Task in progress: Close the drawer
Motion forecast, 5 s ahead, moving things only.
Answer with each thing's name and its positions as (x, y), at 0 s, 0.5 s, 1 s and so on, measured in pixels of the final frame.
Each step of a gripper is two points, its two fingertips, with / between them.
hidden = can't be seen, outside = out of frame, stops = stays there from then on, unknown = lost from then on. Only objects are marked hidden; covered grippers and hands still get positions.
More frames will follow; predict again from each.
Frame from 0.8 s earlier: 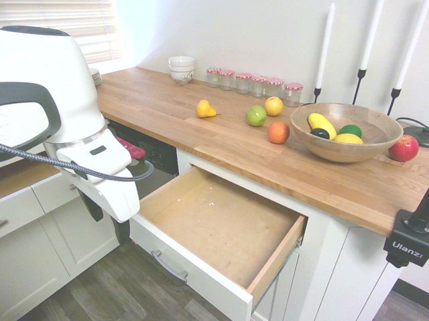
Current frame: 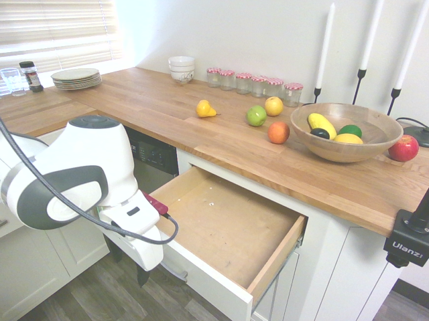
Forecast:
white wooden drawer with metal handle: (214, 235) (214, 235) (214, 235) (214, 235) (214, 235) (216, 234) (219, 232) (226, 225) (235, 216) (244, 207) (250, 202)
gripper: (144, 281)/(122, 261) (162, 298)/(141, 279) (167, 302)/(147, 284) (168, 298)/(151, 282) (163, 294)/(154, 286) (168, 282)/(166, 281) (172, 274)/(172, 274) (179, 265)/(179, 265) (194, 248)/(194, 248) (212, 227)/(212, 227) (218, 220)/(218, 220)

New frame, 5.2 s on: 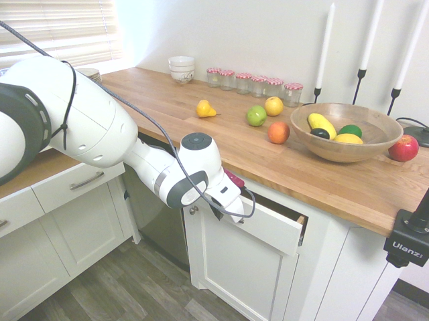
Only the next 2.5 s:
gripper: (220, 217)/(220, 216) (230, 213)/(230, 213) (228, 214)/(228, 214) (213, 241)/(213, 241) (200, 250)/(200, 250) (145, 288)/(145, 288)

